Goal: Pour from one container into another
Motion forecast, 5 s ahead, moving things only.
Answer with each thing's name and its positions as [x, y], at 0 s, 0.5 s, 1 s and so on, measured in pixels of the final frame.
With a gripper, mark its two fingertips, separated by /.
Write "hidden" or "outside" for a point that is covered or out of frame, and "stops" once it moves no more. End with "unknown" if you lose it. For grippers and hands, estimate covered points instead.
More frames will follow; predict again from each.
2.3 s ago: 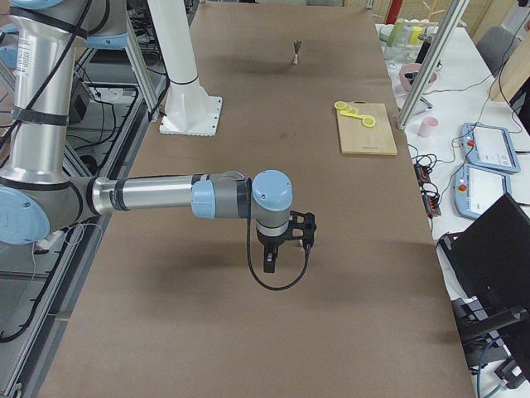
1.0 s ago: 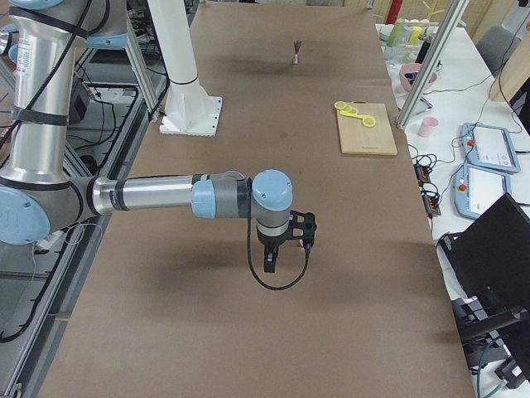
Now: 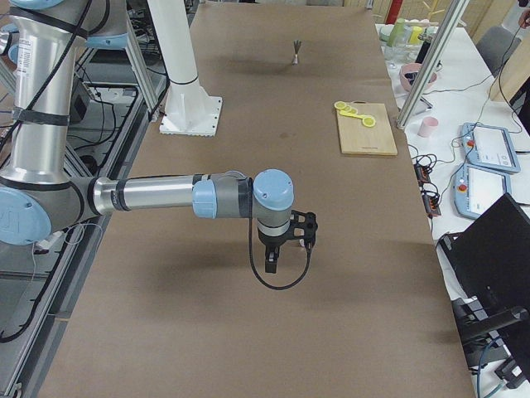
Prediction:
robot's left gripper: outside outside outside outside outside outside outside outside/[305, 6] [307, 2]/[305, 11] [307, 7]/[304, 16] [306, 18]/[303, 27]
robot's right gripper: [275, 239]/[272, 268] [277, 238]/[281, 267] [277, 241]/[284, 270] [277, 247]/[286, 275] [280, 249]/[291, 276] [284, 241]/[296, 267] [288, 232]/[303, 256] [286, 221]/[304, 241] [285, 226]/[305, 243] [291, 227]/[313, 242] [299, 221]/[321, 236]

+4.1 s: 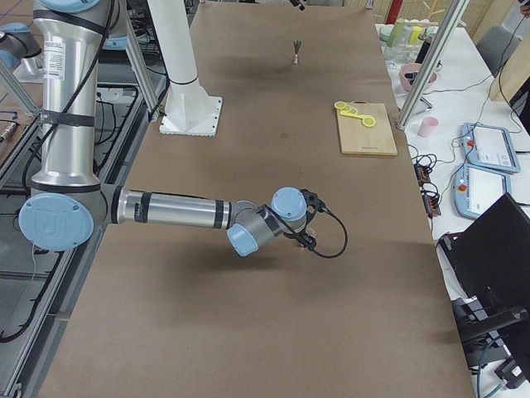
robot's left gripper: [307, 3]/[304, 12] [307, 10]/[304, 19] [305, 21]/[302, 29] [302, 32]/[299, 40] [300, 36]/[297, 43] [300, 40]/[297, 47] [297, 43]/[295, 50] [295, 44]/[293, 52] [295, 46]/[293, 53] [297, 47]/[295, 55] [298, 48]/[297, 56]
robot's right gripper: [286, 229]/[306, 245] [294, 224]/[316, 239] [300, 221]/[322, 236] [300, 236]/[322, 251] [306, 231]/[327, 246] [304, 222]/[326, 237] [301, 223]/[322, 238] [303, 224]/[324, 238] [299, 229]/[320, 243] stops

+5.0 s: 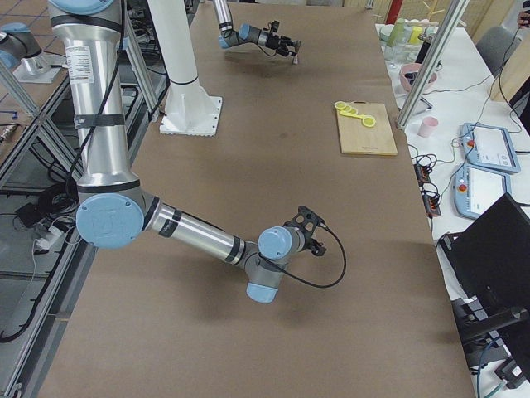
small clear glass cup: [306, 240] [306, 240] [306, 240] [306, 240] [306, 240] [306, 240] [306, 240] [306, 240] [308, 234] [310, 224] [313, 214]
robot's right gripper: [301, 230]/[321, 245] [301, 226]/[320, 242] [298, 224]/[317, 239] [295, 226]/[315, 239] [295, 228]/[316, 240] [298, 231]/[318, 243] [302, 231]/[319, 242] [305, 232]/[317, 240] [305, 229]/[317, 236] [305, 219]/[316, 226] [311, 202]/[322, 209]

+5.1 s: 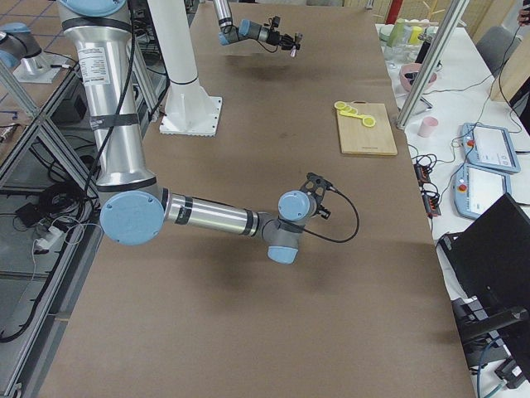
small clear glass cup: [313, 212] [317, 196] [321, 181] [323, 168] [325, 155] [318, 141] [311, 128] [310, 120] [309, 113] [304, 110] [299, 107]
steel jigger: [296, 45] [293, 48] [292, 52] [292, 56] [292, 61] hidden hidden hidden hidden hidden hidden
robot's left gripper: [301, 49]/[300, 51] [299, 54]/[298, 55] [297, 56]/[296, 58] [295, 61]/[293, 63] [298, 68]/[296, 70] [303, 81]/[300, 83] [309, 90]/[306, 92] [312, 98]/[308, 99] [310, 105]/[306, 106] [306, 110]/[302, 111] [305, 115]/[300, 115]
robot's right gripper: [313, 197]/[324, 204] [318, 180]/[329, 187] [321, 174]/[332, 181] [324, 163]/[335, 170] [323, 147]/[334, 153] [316, 134]/[327, 139] [309, 122]/[320, 127] [307, 114]/[319, 117] [305, 109]/[317, 112] [302, 106]/[314, 109] [295, 104]/[306, 107]

